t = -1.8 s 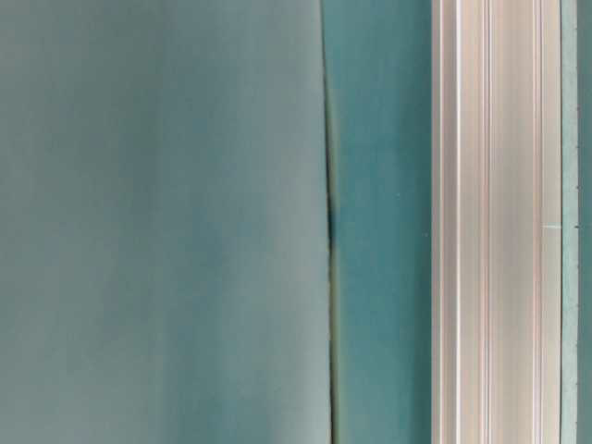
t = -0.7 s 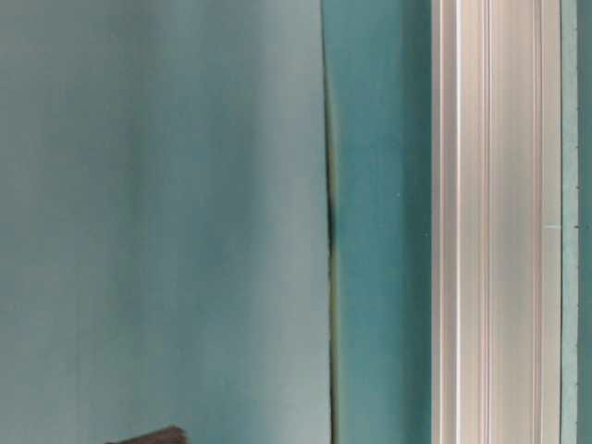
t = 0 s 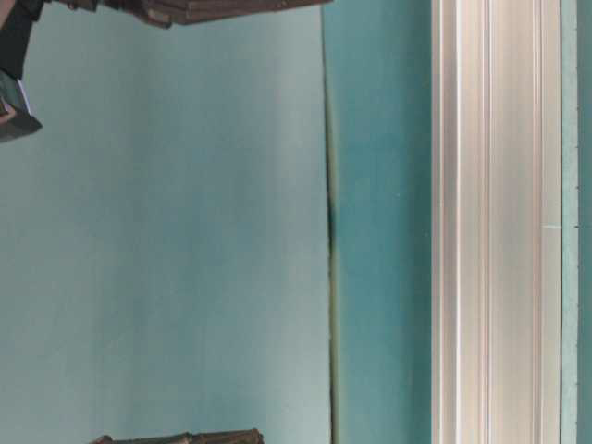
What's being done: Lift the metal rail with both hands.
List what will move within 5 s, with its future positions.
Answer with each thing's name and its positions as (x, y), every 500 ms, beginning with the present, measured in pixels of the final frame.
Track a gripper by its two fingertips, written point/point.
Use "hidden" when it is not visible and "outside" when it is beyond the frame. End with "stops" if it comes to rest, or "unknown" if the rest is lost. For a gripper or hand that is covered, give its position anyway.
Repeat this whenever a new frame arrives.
silver metal rail: (497, 225) (497, 225) (497, 225) (497, 225) (497, 225) (497, 225) (497, 225) (497, 225) (493, 225) (445, 226) (333, 223)
left gripper: (294, 442)/(262, 439) (326, 442)/(291, 442) (364, 442)/(325, 442) (424, 442)/(380, 426) (481, 439)/(431, 414) (537, 435)/(481, 402) (568, 442)/(507, 407) (562, 436)/(514, 412) (552, 434)/(512, 415) (498, 435)/(462, 417) (384, 438)/(352, 420)
right gripper: (372, 0)/(333, 0) (389, 0)/(348, 4) (391, 0)/(350, 32) (420, 5)/(373, 39) (477, 2)/(426, 34) (535, 0)/(479, 30) (561, 7)/(503, 43) (552, 15)/(507, 41) (544, 21)/(507, 40) (492, 21)/(458, 41) (373, 12)/(343, 34)

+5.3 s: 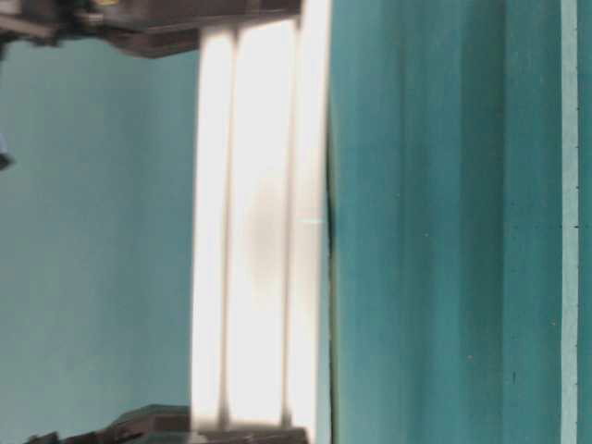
silver metal rail: (259, 221) (152, 221) (46, 220) hidden hidden hidden hidden (202, 242) (301, 239) (397, 238) (446, 231)
left gripper: (307, 439)/(278, 421) (204, 441)/(177, 425) (100, 442)/(77, 429) outside outside outside outside (243, 442)/(215, 423) (340, 433)/(309, 414) (453, 432)/(418, 412) (503, 425)/(467, 405)
right gripper: (302, 3)/(274, 25) outside outside outside outside outside outside (236, 49)/(209, 72) (343, 53)/(313, 74) (428, 54)/(395, 75) (483, 41)/(448, 64)

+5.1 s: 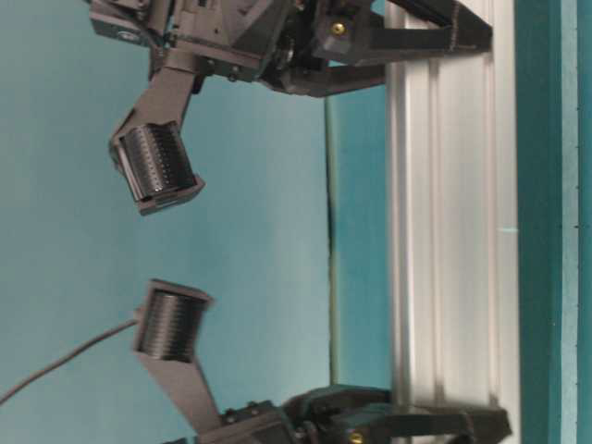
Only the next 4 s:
silver metal rail: (453, 229) (479, 227) (494, 226) stops
left gripper: (510, 423)/(474, 403) (535, 418)/(497, 399) (550, 415)/(511, 397) (551, 414)/(512, 396) (552, 414)/(513, 396) (554, 413)/(514, 396) (554, 413)/(513, 396) (496, 421)/(452, 398) (440, 428)/(395, 400)
right gripper: (492, 38)/(457, 62) (521, 39)/(484, 63) (538, 40)/(501, 63) (540, 39)/(503, 62) (543, 39)/(505, 62) (544, 39)/(506, 62) (554, 38)/(499, 67) (505, 53)/(452, 79) (456, 67)/(409, 90)

